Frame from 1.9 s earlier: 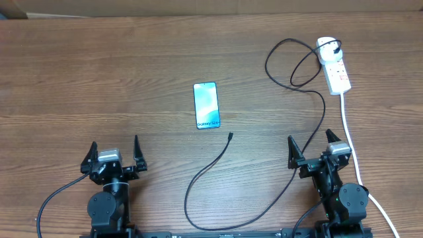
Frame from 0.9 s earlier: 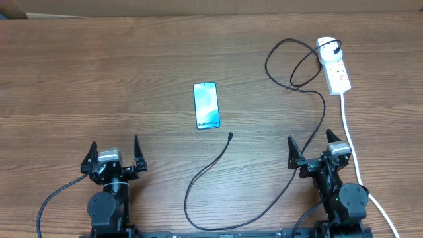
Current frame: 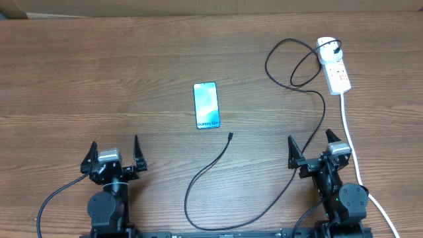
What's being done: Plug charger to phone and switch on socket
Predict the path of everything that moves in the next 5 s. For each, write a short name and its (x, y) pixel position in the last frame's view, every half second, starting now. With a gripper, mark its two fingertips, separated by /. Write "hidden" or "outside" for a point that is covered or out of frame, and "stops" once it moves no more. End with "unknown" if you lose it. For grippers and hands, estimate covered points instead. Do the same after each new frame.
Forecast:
robot's left gripper: (97, 143)/(134, 138) (97, 143)/(134, 138) (97, 143)/(134, 138) (97, 143)/(134, 138) (123, 132)/(159, 141) (132, 135)/(170, 163) (134, 119)/(173, 152) (105, 117)/(147, 121) (130, 117)/(168, 109) (153, 108)/(190, 98) (173, 112)/(205, 104)

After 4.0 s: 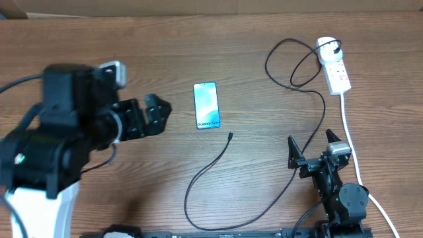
robot's left gripper: (130, 117)/(168, 109) (153, 108)/(190, 98) (173, 112)/(205, 104) (188, 106)/(218, 99) (189, 106)/(219, 101) (193, 102)/(222, 99) (194, 104)/(223, 101) (190, 106)/(219, 103) stops

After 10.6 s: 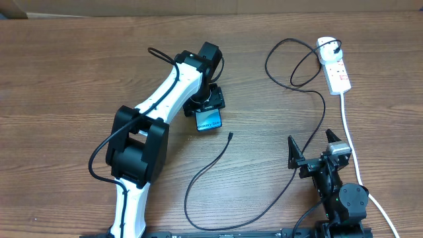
blue-screen smartphone: (206, 108) (206, 106) (206, 99) (205, 92) (200, 89) (192, 88) (192, 88) (191, 88) (190, 88) (186, 93) (190, 100)
robot's left gripper: (197, 115)/(218, 109) (197, 113)/(217, 104) (204, 105)/(219, 90) (203, 100)/(215, 82) (195, 96)/(205, 77) (188, 97)/(198, 76) (188, 96)/(197, 76) (188, 96)/(197, 76) (187, 96)/(197, 77) (183, 100)/(196, 84) (191, 108)/(210, 98)

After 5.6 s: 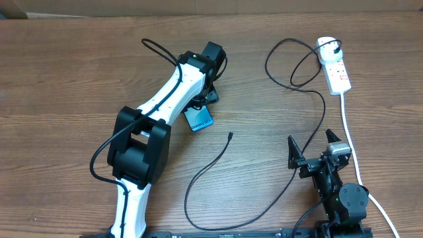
robot's left gripper: (183, 107)/(204, 101) (179, 109)/(203, 102) (176, 106)/(203, 92) (178, 116)/(205, 105) (179, 108)/(205, 98) (181, 109)/(203, 99) (182, 113)/(203, 102) (182, 113)/(204, 103) (184, 112)/(202, 104) (183, 116)/(200, 108) (182, 114)/(199, 106)

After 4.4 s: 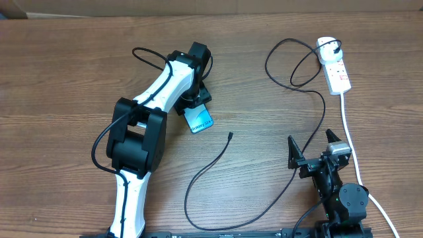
blue-screen smartphone: (195, 111) (193, 113) (197, 102) (202, 84) (195, 70) (181, 62) (174, 61) (178, 65) (192, 74) (207, 85) (214, 91)
robot's left gripper: (184, 114)/(201, 106) (181, 117)/(198, 109) (184, 101)/(202, 89) (194, 89)/(208, 71) (197, 76)/(204, 54) (173, 70)/(174, 45) (172, 71)/(173, 45) (174, 73)/(176, 48) (189, 85)/(197, 61) (203, 96)/(217, 76) (212, 102)/(227, 83)
robot's right gripper: (292, 137)/(326, 131) (292, 137)/(326, 131) (292, 137)/(326, 131) (292, 137)/(326, 131) (292, 137)/(326, 131) (292, 137)/(326, 131) (265, 168)/(286, 139) (282, 165)/(300, 131) (264, 129)/(267, 102) (234, 115)/(253, 118) (225, 105)/(247, 112)

